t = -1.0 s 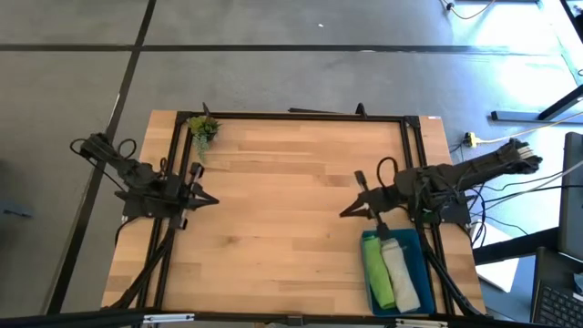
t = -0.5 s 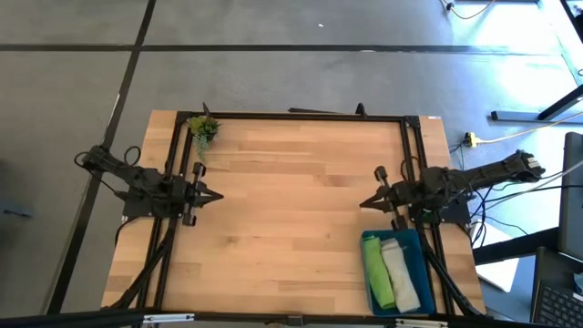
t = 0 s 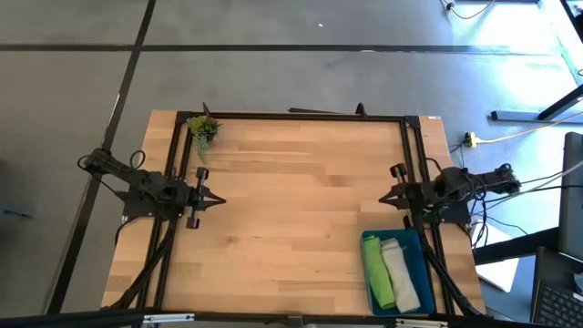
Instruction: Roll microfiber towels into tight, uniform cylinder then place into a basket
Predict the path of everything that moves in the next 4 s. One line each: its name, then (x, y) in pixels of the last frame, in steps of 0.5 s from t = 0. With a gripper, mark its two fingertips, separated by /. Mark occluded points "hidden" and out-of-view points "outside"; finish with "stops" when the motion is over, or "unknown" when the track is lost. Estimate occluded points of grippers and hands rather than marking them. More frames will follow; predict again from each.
robot's right gripper: (379, 201)/(379, 201) (369, 207)/(369, 207) stops

